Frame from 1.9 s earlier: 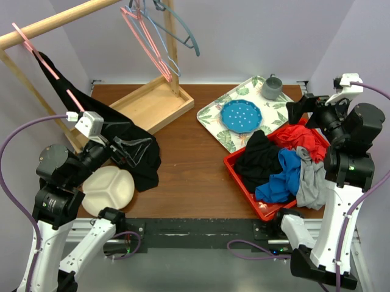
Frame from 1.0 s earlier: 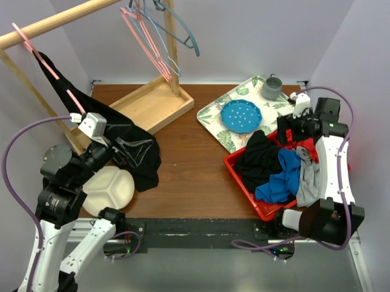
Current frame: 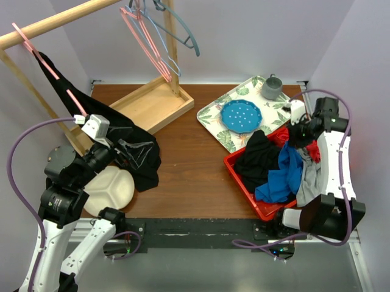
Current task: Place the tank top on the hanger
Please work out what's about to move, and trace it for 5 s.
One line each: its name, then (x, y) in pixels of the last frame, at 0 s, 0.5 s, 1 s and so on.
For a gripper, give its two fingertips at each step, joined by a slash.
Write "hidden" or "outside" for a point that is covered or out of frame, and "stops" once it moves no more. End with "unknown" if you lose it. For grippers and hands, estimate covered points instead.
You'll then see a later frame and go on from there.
blue tank top: (283, 177) (267, 130) (234, 122) (212, 158) (203, 170) (201, 171) (201, 171) (201, 170) (197, 164) (186, 154) (183, 159)
robot's left gripper: (133, 128)/(152, 141) (135, 127)/(155, 139) (147, 127)/(163, 139) (153, 127)/(166, 139) (157, 142)/(169, 151) (163, 158)/(177, 164) (159, 173)/(172, 175) (167, 176)/(174, 176) (167, 167)/(167, 167) (149, 128)/(149, 128) (158, 135)/(159, 135)
robot's right gripper: (290, 144)/(290, 144) (295, 84)/(295, 84) (242, 77)/(242, 77) (198, 138)/(198, 138) (196, 152)/(203, 137) (213, 203)/(204, 186) (204, 205)/(196, 192) (201, 202)/(200, 199) (195, 177)/(195, 177) (216, 116)/(216, 116) (220, 124)/(220, 124)

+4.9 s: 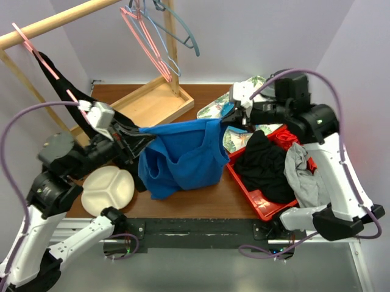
blue tank top: (183, 156) (188, 180) stops
pink wire hanger: (144, 40) (144, 40) (144, 40) (144, 40) (144, 40) (144, 40) (143, 39) (140, 38) (137, 37) (133, 36) (119, 40)
robot's left gripper: (156, 132)/(156, 133) (167, 175)/(172, 176) (157, 137)/(174, 143) (156, 75)/(175, 71) (146, 61)/(153, 57) (152, 57)/(158, 54) (151, 59)/(157, 57) (148, 60)/(152, 57) (140, 58)/(143, 57) (138, 53)/(138, 53) (124, 56)/(124, 56)
robot's right gripper: (220, 121)/(220, 121) (222, 159)/(223, 157) (226, 150)/(234, 135) (226, 156)/(233, 141) stops

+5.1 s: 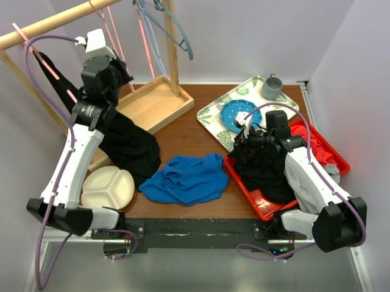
pink wire hanger: (115, 41) (114, 69) (155, 105) (209, 151) (220, 157) (238, 151) (239, 152) (236, 154) (227, 160) (223, 151) (210, 153)
robot's left gripper: (123, 63)/(123, 63) (113, 111)/(113, 111) (144, 137)/(144, 137) (183, 168)/(183, 168) (185, 172)/(185, 172) (164, 162)/(178, 171) (160, 172)/(173, 177) (166, 172)/(166, 172) (168, 168)/(168, 168) (168, 169)/(168, 169) (173, 165)/(173, 165)
robot's right gripper: (227, 155)/(234, 140) (231, 157)/(234, 138) (237, 141)/(237, 109) (227, 156)/(224, 129) (218, 152)/(218, 152) (240, 146)/(240, 145) (240, 146)/(240, 146) (238, 147)/(238, 146) (228, 153)/(228, 153) (223, 145)/(223, 144) (205, 146)/(205, 146)

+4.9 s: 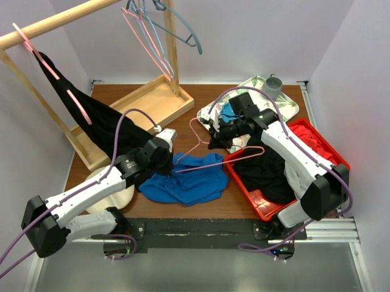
blue tank top: (188, 179) (188, 179) (188, 181) (188, 183) (188, 184) (189, 184) (189, 184) (189, 184) (189, 183) (198, 173) (204, 169)
pink wire hanger: (213, 151) (202, 156) (202, 166) (204, 168) (199, 169) (188, 170) (177, 166) (172, 164) (171, 165) (178, 165) (182, 167)
robot's left gripper: (173, 166)/(173, 166) (169, 157)/(181, 160) (165, 154)/(179, 171) (186, 169)/(191, 183) (185, 178)/(185, 178) (178, 182)/(178, 182) (170, 176)/(170, 177) (168, 178)/(169, 178) (167, 178)/(168, 178) (173, 179)/(174, 179) (177, 182)/(177, 182)
robot's right gripper: (209, 147)/(209, 146) (197, 152)/(197, 152) (203, 160)/(203, 159) (205, 163)/(205, 163) (205, 165)/(203, 159) (210, 138)/(215, 119) (207, 171)/(208, 154) (202, 162)/(209, 152) (203, 164)/(204, 163) (223, 133)/(223, 132) (227, 128)/(228, 128)

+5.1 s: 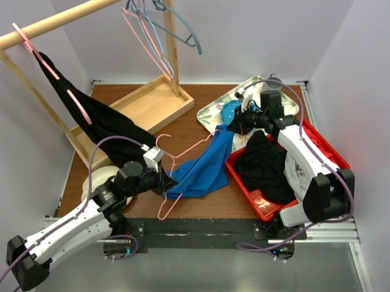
blue tank top: (205, 169) (205, 170) (201, 173) (187, 157) (175, 151) (172, 148) (157, 138) (141, 122) (126, 111) (119, 112) (118, 113)
pink wire hanger: (182, 167) (185, 169) (184, 168) (169, 135) (152, 129) (142, 122) (128, 103) (112, 76) (92, 61) (79, 60) (80, 68)
robot's left gripper: (177, 182)/(177, 182) (180, 184)/(180, 184) (180, 180)/(180, 181) (164, 149)/(164, 149) (150, 144)/(150, 144) (145, 136)/(146, 136) (132, 113)/(132, 113) (119, 83)/(120, 83) (97, 65)/(98, 64) (86, 63)/(87, 63) (81, 76)/(90, 67)
robot's right gripper: (229, 128)/(229, 128) (224, 131)/(224, 130) (223, 132)/(230, 120) (228, 135)/(236, 118) (231, 139)/(239, 124) (232, 140)/(241, 125) (234, 140)/(243, 126) (236, 140)/(244, 126) (237, 140)/(246, 126) (238, 139)/(247, 126) (240, 139)/(250, 125)

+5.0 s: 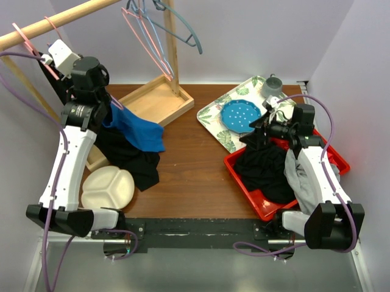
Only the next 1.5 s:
robot's left gripper: (84, 75)/(90, 69) (73, 80)/(92, 65) (118, 109)/(141, 116) (124, 127)/(146, 140)
robot's right gripper: (240, 139)/(249, 125) (244, 138)/(255, 124) (266, 117)/(289, 105) (282, 106)/(309, 100)

